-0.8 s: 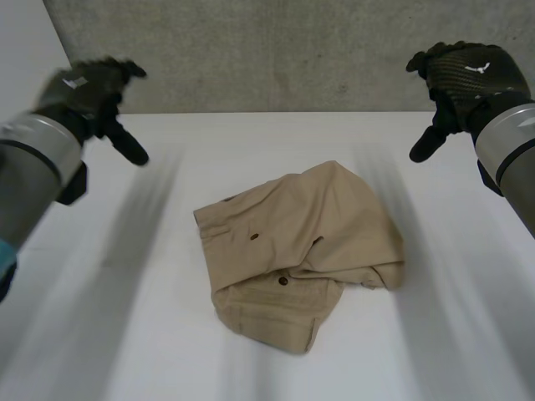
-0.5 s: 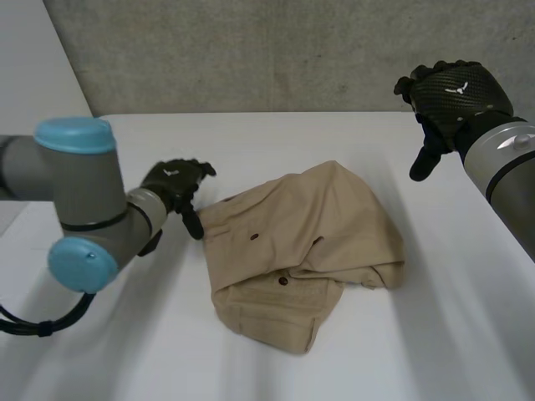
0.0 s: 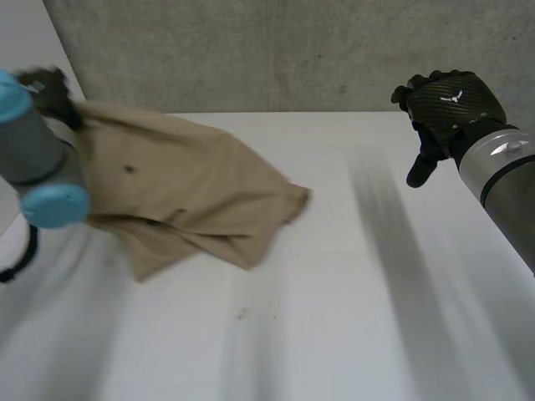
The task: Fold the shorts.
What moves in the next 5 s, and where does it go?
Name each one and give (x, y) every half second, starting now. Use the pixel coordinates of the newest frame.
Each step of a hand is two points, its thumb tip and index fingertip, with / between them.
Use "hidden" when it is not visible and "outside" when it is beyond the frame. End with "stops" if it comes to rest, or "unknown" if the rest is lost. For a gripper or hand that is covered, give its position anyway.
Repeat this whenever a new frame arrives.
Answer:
khaki shorts: (180, 185) (230, 165) (258, 219) (263, 230) (255, 240) (253, 255) (246, 258) (249, 245) (262, 211) (265, 192) (269, 208)
left robot hand: (79, 125)/(70, 104) (328, 185)/(341, 140) (250, 176)/(266, 88) (185, 221)/(199, 169) (169, 246)/(180, 212) (148, 287)/(177, 221) (132, 254)/(155, 188) (131, 229)/(146, 168) (147, 199)/(160, 146) (159, 163)/(165, 124) (166, 218)/(175, 178)
right robot hand: (413, 182)/(395, 99) (421, 173)/(406, 89) (420, 184)/(401, 104) (343, 252)/(326, 184) (338, 285)/(312, 239) (344, 225)/(318, 165) (320, 212)/(301, 170) (308, 183)/(294, 159) (334, 122)/(321, 98) (359, 127)/(348, 101) (363, 191)/(354, 167)

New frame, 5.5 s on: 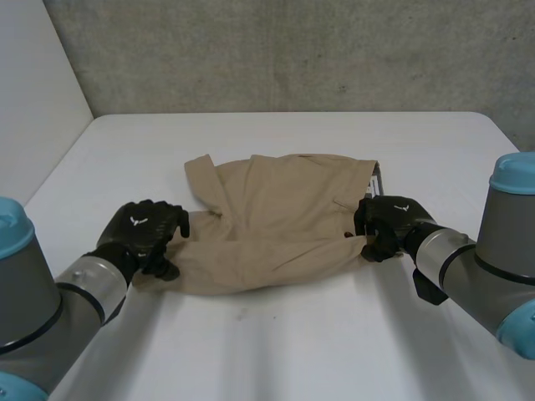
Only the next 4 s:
khaki shorts: (273, 224) (273, 224) (273, 224) (273, 226) (273, 225) (268, 232) (261, 241) (247, 65) (271, 151)
left robot hand: (174, 274)/(185, 233) (170, 268)/(177, 241) (167, 264)/(171, 249) (168, 269)/(173, 255) (169, 269)/(173, 254) (166, 204)/(170, 186) (162, 122)/(166, 101) outside (192, 236)/(201, 212)
right robot hand: (367, 254)/(360, 232) (377, 273)/(364, 247) (387, 290)/(368, 259) (389, 272)/(365, 213) (381, 272)/(366, 241) (378, 218)/(368, 194) (378, 149)/(368, 122) outside (364, 226)/(351, 198)

